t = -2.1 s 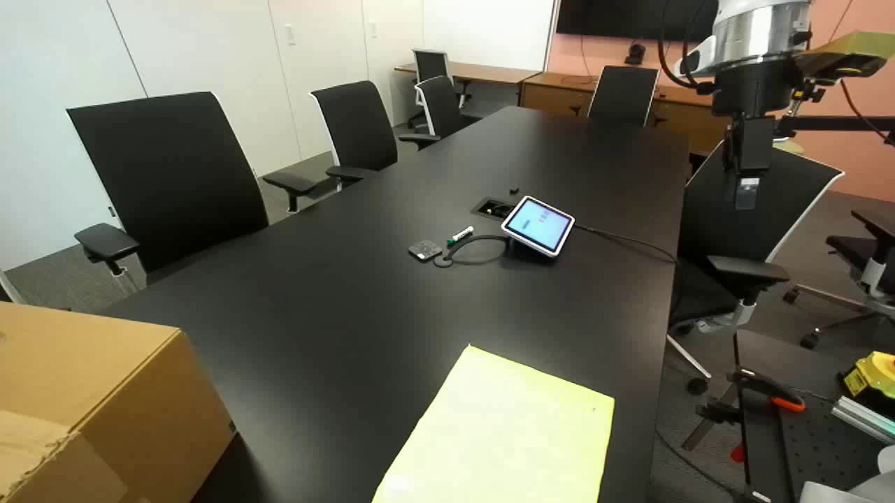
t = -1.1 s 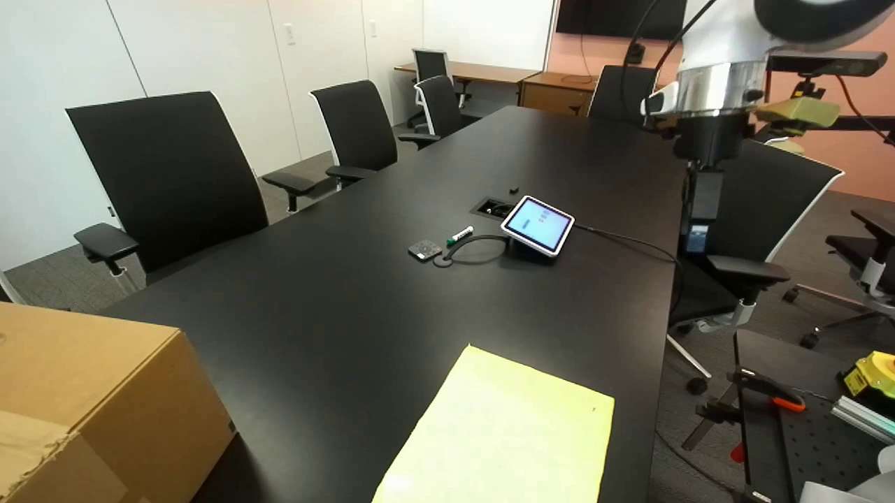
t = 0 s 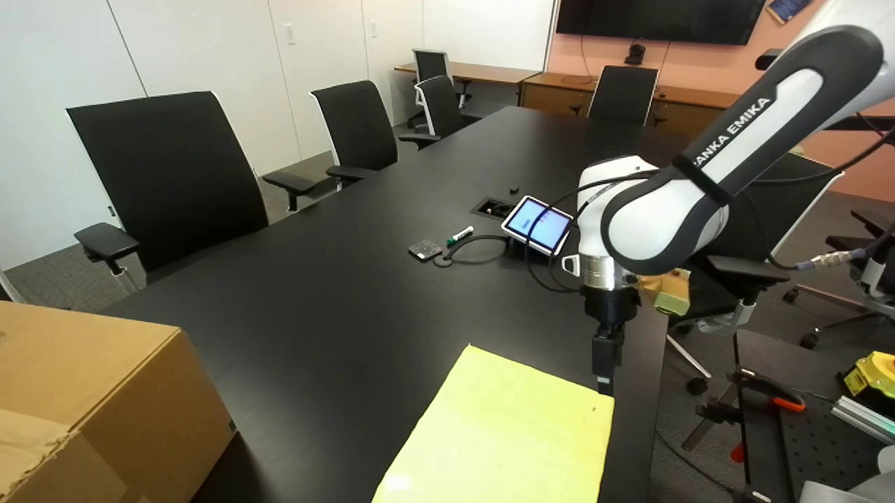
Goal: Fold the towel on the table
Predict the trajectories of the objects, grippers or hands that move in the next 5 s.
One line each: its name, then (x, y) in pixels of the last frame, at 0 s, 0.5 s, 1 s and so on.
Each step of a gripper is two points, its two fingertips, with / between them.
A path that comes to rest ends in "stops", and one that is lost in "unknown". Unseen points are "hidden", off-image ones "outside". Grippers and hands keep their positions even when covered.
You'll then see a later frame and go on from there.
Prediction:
gripper: (615, 364)/(607, 392) (617, 388)/(608, 416) (609, 396)/(599, 424) (605, 385)/(597, 413) (595, 384)/(586, 410) (593, 387)/(584, 412) (588, 395)/(581, 422) (591, 397)/(584, 425) (602, 408)/(597, 437) (602, 414)/(598, 442) (589, 409)/(587, 420)

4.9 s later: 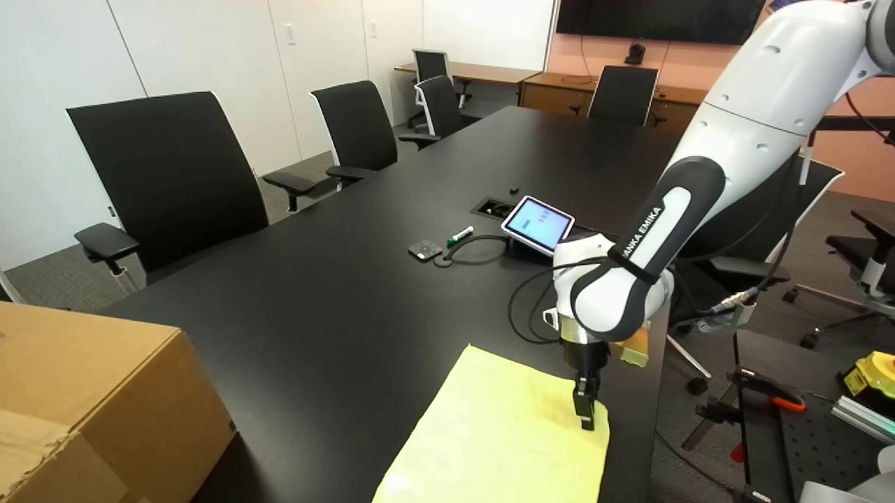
yellow towel: (502, 440) (500, 439) (498, 439) (484, 439) (474, 441) stops
gripper: (592, 412)/(589, 427) (584, 404)/(583, 405) (573, 400)/(573, 402) (533, 381)/(532, 382) (500, 360)/(499, 360) (470, 361)/(468, 362) (452, 329)/(435, 336) (485, 355)/(457, 368) (534, 420)/(511, 447) (557, 458)/(542, 496) (554, 457)/(541, 498)

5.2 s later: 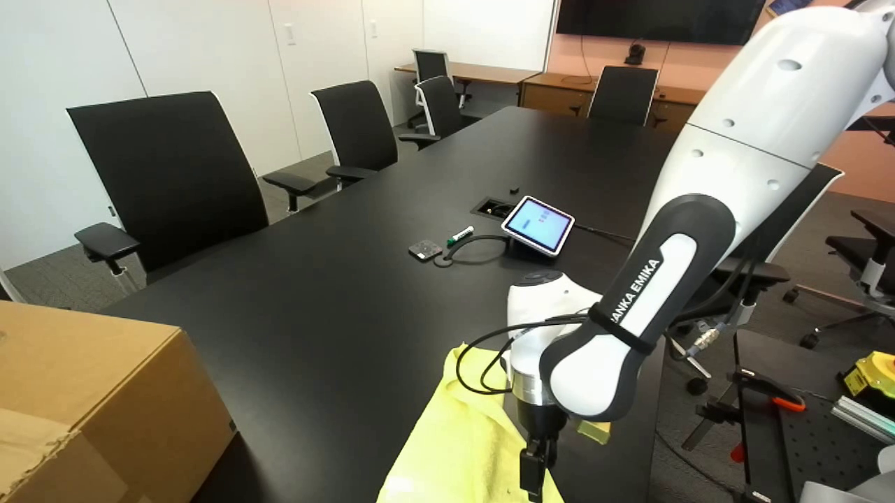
yellow towel: (467, 443) (467, 443) (467, 443) (465, 441) (463, 440) (459, 439) (453, 439) (448, 439) stops
gripper: (550, 457)/(537, 497) (540, 463)/outside (536, 472)/outside (534, 488)/(531, 497) (523, 482)/(522, 485) (500, 469)/(498, 473) (447, 470)/(446, 474) (410, 482)/(407, 494) (379, 455)/(362, 500) (477, 394)/(461, 438) (584, 356)/(568, 391)

